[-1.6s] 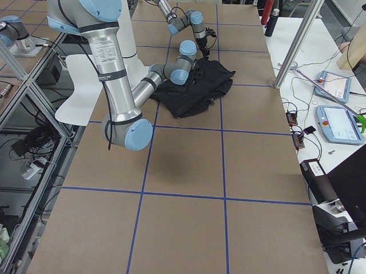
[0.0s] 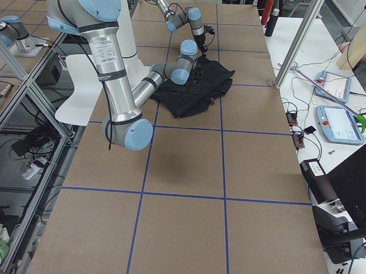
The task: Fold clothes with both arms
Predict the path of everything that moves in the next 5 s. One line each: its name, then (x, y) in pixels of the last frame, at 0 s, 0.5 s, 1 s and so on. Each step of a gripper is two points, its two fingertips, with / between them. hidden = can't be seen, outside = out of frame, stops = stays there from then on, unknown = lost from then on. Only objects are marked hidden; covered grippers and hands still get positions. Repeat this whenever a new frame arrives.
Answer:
black shirt: (194, 87) (205, 84) (215, 82) (219, 82) stops
robot's left gripper: (205, 56)/(205, 56) (226, 51)/(226, 51) (247, 59)/(247, 59) (254, 62)/(254, 62) (256, 57)/(258, 58) (249, 45)/(254, 47) (233, 36)/(237, 36) (226, 33)/(230, 31) (223, 33)/(227, 32) stops
robot's right gripper: (195, 76)/(185, 85) (196, 76)/(186, 85) (198, 76)/(188, 85) (202, 76)/(192, 85) (201, 75)/(191, 85) (192, 74)/(183, 84) (182, 76)/(179, 86) (180, 79)/(182, 88) (179, 84)/(182, 91) (179, 89)/(179, 90) (180, 88)/(180, 88)

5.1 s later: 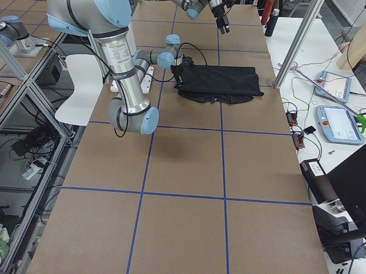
robot's right gripper: (179, 88)/(179, 89) (174, 94)/(174, 94) (176, 91)/(175, 94) (178, 87)/(175, 95) (178, 92)/(177, 99) (178, 95)/(178, 102) (178, 99)/(179, 106) (185, 90)/(185, 96) (189, 90)/(190, 96) (192, 94)/(193, 99) (195, 96)/(196, 101)

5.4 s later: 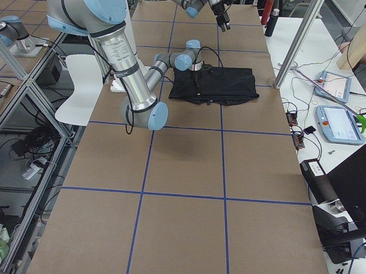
robot's right gripper: (196, 93)/(198, 98) (198, 90)/(200, 95) (196, 92)/(198, 97) (195, 94)/(197, 99) (196, 97)/(198, 102) (197, 100)/(200, 105) (202, 90)/(205, 95) (206, 92)/(208, 97) (208, 97)/(211, 101) (211, 101)/(215, 105) (213, 93)/(216, 98)

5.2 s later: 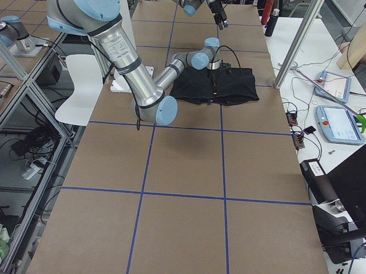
robot's right gripper: (213, 91)/(214, 97) (209, 89)/(205, 96) (199, 88)/(192, 94) (190, 87)/(180, 92) (184, 87)/(174, 93) (183, 91)/(172, 97) (183, 94)/(173, 99) (184, 95)/(175, 100) (184, 97)/(177, 100) (184, 96)/(177, 100) (183, 96)/(180, 98)

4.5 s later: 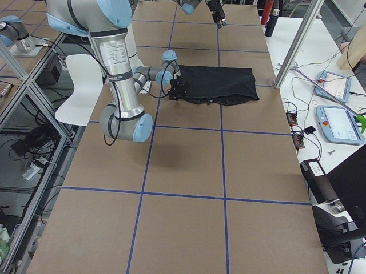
robot's left gripper: (220, 28)/(224, 26) (220, 28)/(224, 26) (220, 28)/(224, 26) (220, 28)/(224, 26) (216, 29)/(221, 24) (199, 38)/(205, 34) (188, 47)/(193, 44) (179, 54)/(184, 52) (174, 60)/(179, 59) (173, 63)/(178, 63) (172, 66)/(176, 66)
robot's right gripper: (184, 96)/(177, 100) (183, 97)/(180, 98) (182, 96)/(181, 97) (182, 93)/(182, 93) (181, 93)/(181, 93) (179, 94)/(178, 95) (178, 93)/(177, 93) stops

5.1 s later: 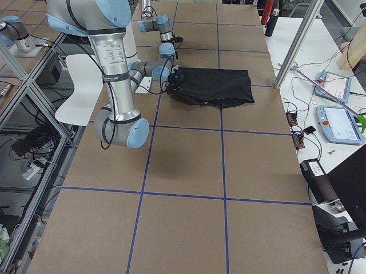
robot's left gripper: (172, 66)/(176, 67) (173, 67)/(175, 68) (173, 68)/(175, 68) (172, 67)/(175, 68) (172, 68)/(175, 68) (171, 68)/(174, 68) (171, 69)/(172, 69) (170, 66)/(170, 66) (168, 58)/(168, 58) (169, 48)/(169, 48) (193, 45)/(193, 45)
robot's right gripper: (177, 92)/(177, 92) (177, 92)/(177, 92) (177, 91)/(177, 92) (178, 91)/(177, 92) (177, 91)/(177, 91) (177, 91)/(177, 91) (177, 91)/(177, 92) (178, 91)/(177, 91) (174, 87)/(173, 87) (171, 81)/(171, 81) (189, 80)/(188, 80)

